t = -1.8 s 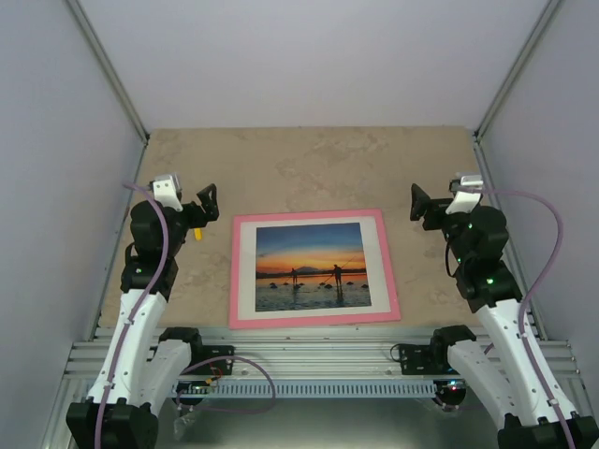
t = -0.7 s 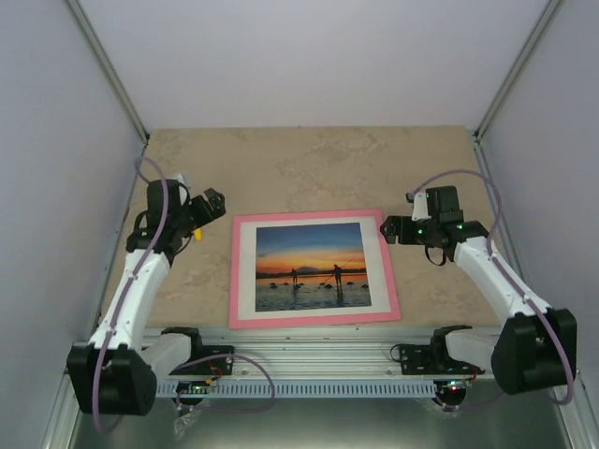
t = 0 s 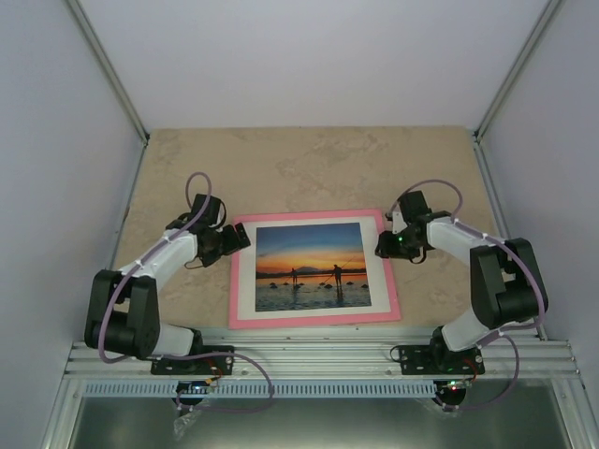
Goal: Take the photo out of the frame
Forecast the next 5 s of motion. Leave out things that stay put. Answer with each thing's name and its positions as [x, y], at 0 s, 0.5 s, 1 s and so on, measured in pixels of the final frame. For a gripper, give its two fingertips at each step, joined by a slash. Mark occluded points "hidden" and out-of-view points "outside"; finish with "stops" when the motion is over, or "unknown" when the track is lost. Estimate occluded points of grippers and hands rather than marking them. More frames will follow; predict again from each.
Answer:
pink picture frame with photo: [314, 268] [314, 261] [319, 236] [323, 223] [323, 223] [323, 223] [321, 223] [318, 222] [317, 218] [318, 212] [319, 208]
robot's left gripper: [220, 255]/[249, 241] [222, 247]/[251, 235] [227, 245]/[254, 235] [237, 235]/[257, 228] [239, 235]/[257, 231] [242, 233]/[255, 231] [247, 231]/[253, 231] [241, 227]/[248, 226] [240, 221]/[247, 220] [240, 212]/[247, 211] [241, 205]/[248, 204]
robot's right gripper: [376, 252]/[390, 253] [380, 243]/[386, 243] [383, 219]/[390, 220] [385, 206]/[392, 207] [369, 211]/[385, 211] [346, 229]/[366, 222] [320, 258]/[340, 236] [306, 287]/[317, 257] [312, 276]/[318, 253] [312, 262]/[315, 246] [311, 246]/[312, 240]

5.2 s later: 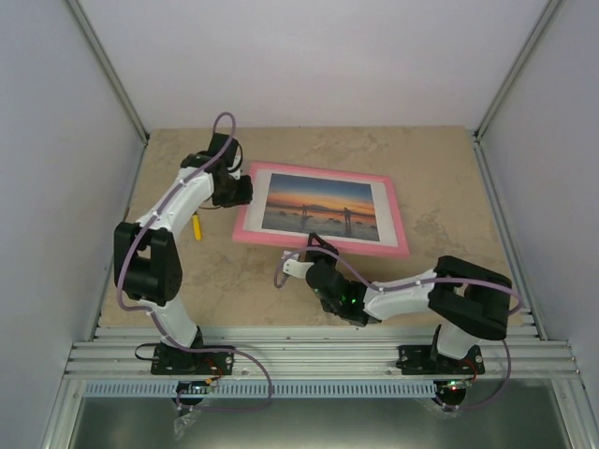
pink picture frame with photo: [321, 208] [321, 198] [319, 171] [329, 160] [323, 195] [320, 228] [311, 233] [309, 238] [310, 243] stops
robot's left gripper: [240, 200]/[249, 199] [198, 163]/[222, 152] [179, 168]/[210, 153] [192, 172]/[222, 159] [207, 184]/[235, 172] [218, 214]/[244, 200] [229, 244]/[254, 230] [240, 247]/[262, 233] [241, 246]/[262, 235] [249, 245]/[258, 242] [249, 246]/[261, 243]
robot's right gripper: [311, 240]/[312, 234] [310, 218]/[313, 210] [317, 181]/[324, 173] [344, 142]/[352, 138] [359, 162]/[364, 164] [357, 194]/[360, 197] [353, 206]/[356, 209] [351, 219]/[357, 224] [352, 225]/[363, 231] [352, 225]/[365, 231] [358, 224]/[376, 228]

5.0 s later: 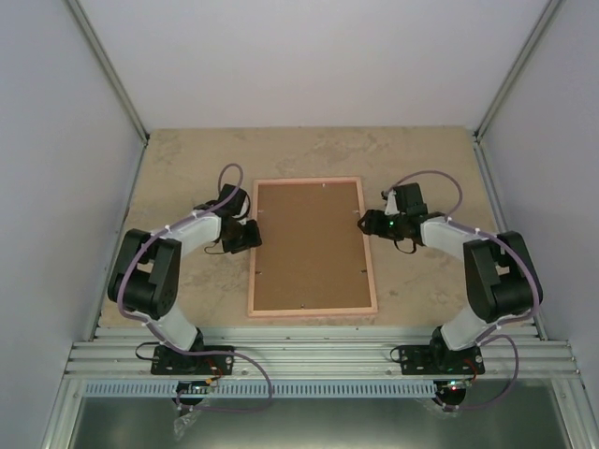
yellow screwdriver: hidden [196, 223] [196, 223] [197, 223] [207, 222] [239, 217] [271, 213] [286, 207] [295, 204] stops
robot's left gripper: [249, 246]/[261, 242] [210, 227]/[234, 219] [183, 224]/[205, 215] [189, 222]/[200, 218] [199, 220]/[204, 218] [220, 204]/[223, 201] [266, 207]/[269, 204] [288, 200]/[290, 197] [295, 200]/[296, 197] [296, 204]/[296, 200] [293, 209]/[293, 201]
robot's right gripper: [359, 224]/[377, 228] [368, 218]/[393, 219] [367, 222]/[394, 221] [367, 223]/[394, 221] [358, 225]/[385, 220] [334, 230]/[360, 217] [307, 235]/[332, 215] [293, 231]/[316, 212] [293, 215]/[310, 203] [293, 213]/[303, 206] [297, 213]/[302, 209]

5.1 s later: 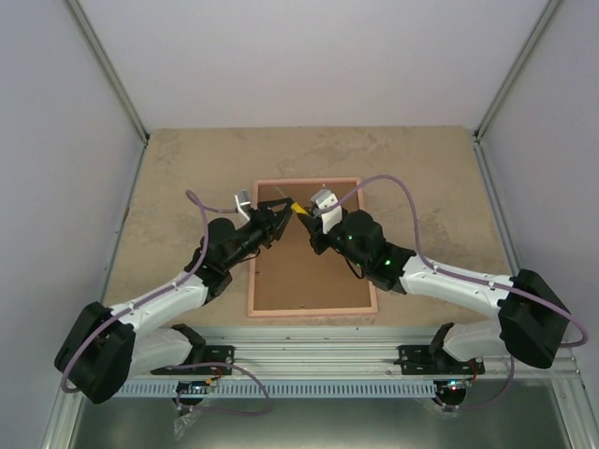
pink picture frame with photo: [311, 246] [311, 246] [311, 246] [311, 246] [313, 245] [317, 243] [318, 242] [319, 242] stops
yellow screwdriver: [295, 206] [302, 216] [303, 227] [302, 240] [297, 254] [292, 267] [288, 275] [287, 273] [291, 267] [295, 261] [291, 268]
robot's left gripper: [291, 210]/[292, 200] [255, 212]/[266, 199] [240, 234]/[262, 227] [245, 246]/[260, 242] [253, 247]/[259, 246] [259, 247]/[265, 245] [260, 246]/[265, 245] [261, 246]/[266, 245] [265, 244]/[270, 243] stops
robot's right gripper: [299, 214]/[304, 210] [311, 225]/[316, 220] [310, 233]/[314, 228] [308, 246]/[311, 241] [306, 257]/[308, 252] [299, 272]/[301, 267] [295, 279]/[297, 274] [294, 276]/[297, 272] [295, 273]/[298, 269] [302, 264]/[306, 259] [297, 275]/[300, 271]

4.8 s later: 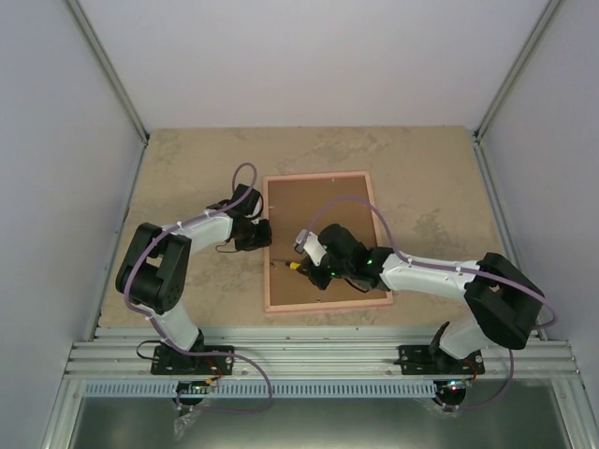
yellow screwdriver: [292, 265] [290, 273] [291, 270] [294, 264] [289, 269] [287, 273] [287, 269] [292, 264] [304, 251] [316, 240] [309, 236]
robot's left gripper: [265, 244]/[270, 243] [265, 244]/[270, 243] [265, 244]/[270, 242] [265, 244]/[270, 242] [265, 244]/[270, 242] [265, 245]/[270, 243] [266, 245]/[270, 243] [265, 245]/[270, 243] [262, 230]/[274, 227] [260, 225]/[270, 224] [263, 224]/[267, 224]
robot's right gripper: [298, 269]/[301, 265] [295, 278]/[298, 273] [295, 275]/[298, 271] [300, 266]/[304, 262] [293, 272]/[297, 268] [290, 278]/[294, 274] [289, 275]/[293, 272] [294, 271]/[299, 268] [310, 251]/[315, 248] [318, 245]/[323, 242] [311, 240]/[316, 237]

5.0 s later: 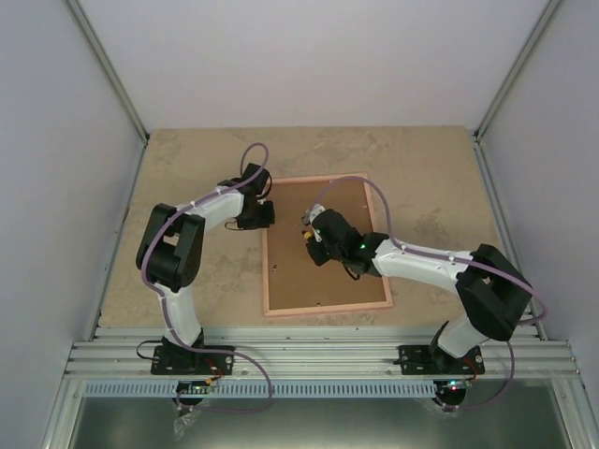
pink picture frame with photo: [321, 244] [321, 258] stops
yellow screwdriver: [308, 236] [290, 227] [283, 231] [281, 229] [282, 226] [286, 225] [281, 229] stops
robot's right gripper: [310, 240]/[314, 237] [293, 232]/[298, 229] [286, 236]/[290, 232] [284, 234]/[288, 231] [287, 228]/[292, 226] [288, 230]/[293, 227] [283, 234]/[288, 232] stops

